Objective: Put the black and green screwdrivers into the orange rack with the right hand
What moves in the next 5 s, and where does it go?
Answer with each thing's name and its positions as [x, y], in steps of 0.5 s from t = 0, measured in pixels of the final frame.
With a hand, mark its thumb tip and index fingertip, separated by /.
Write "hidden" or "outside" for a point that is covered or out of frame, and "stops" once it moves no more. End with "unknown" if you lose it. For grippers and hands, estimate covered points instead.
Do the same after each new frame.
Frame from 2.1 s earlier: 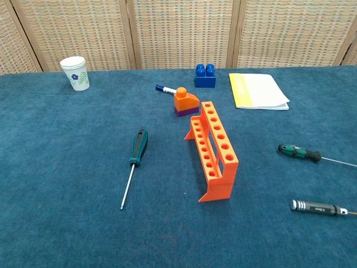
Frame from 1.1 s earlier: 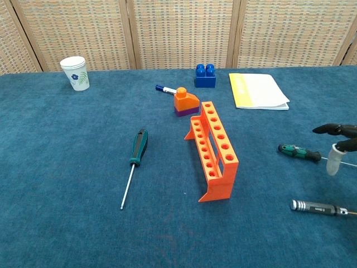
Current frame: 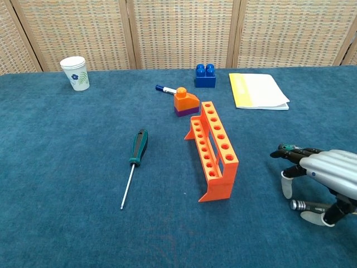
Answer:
black and silver screwdriver: [321, 208] [321, 208] [313, 198] [287, 114] [258, 44] [257, 77] [267, 87] [264, 89] [260, 102] [251, 119] [241, 134]
five-fingered robot hand: [302, 214]/[288, 197] [309, 216]/[297, 199] [301, 207]/[296, 194] [280, 118]/[279, 104] [257, 31]/[258, 21] [255, 64]/[255, 56] [266, 74]/[266, 66] [262, 76]/[262, 69] [258, 90]/[258, 82] [247, 112]/[247, 102] [236, 128]/[236, 118]

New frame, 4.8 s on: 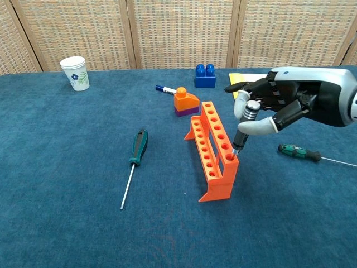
black and silver screwdriver: [243, 132] [238, 136] [236, 140] [235, 144] [238, 143] [236, 141] stops
five-fingered robot hand: [239, 127]/[239, 117] [233, 130]/[233, 120] [231, 134]/[231, 124] [230, 140]/[230, 130] [230, 148]/[216, 119] [252, 116]/[234, 71] [288, 125]/[273, 89] [295, 152]/[285, 129] [294, 157]/[287, 139] [298, 160]/[295, 145] [303, 158]/[302, 145]

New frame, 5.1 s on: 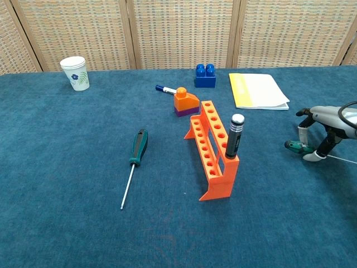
green and black screwdriver: [310, 150] [305, 119] [286, 69] [238, 34] [214, 31] [213, 45] [218, 53] [220, 59] [230, 77] [229, 97] [227, 107]
five-fingered robot hand: [304, 157]/[304, 145] [297, 126]/[298, 110] [276, 74]/[280, 56] [227, 30]/[232, 20] [203, 27]/[208, 19] [204, 49]/[208, 39] [208, 56]/[212, 46] [211, 63]/[215, 53] [221, 80]/[224, 70] [222, 100]/[224, 90] [219, 110]/[221, 99]

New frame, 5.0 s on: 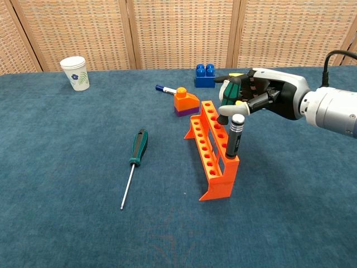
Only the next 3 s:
green and black screwdriver: [227, 107] [227, 112] [225, 113] [222, 114] stops
five-fingered robot hand: [219, 110]/[221, 99] [219, 116]/[221, 106] [218, 116]/[217, 108] [217, 118]/[212, 108] [217, 117]/[204, 99] [254, 106]/[231, 50] outside

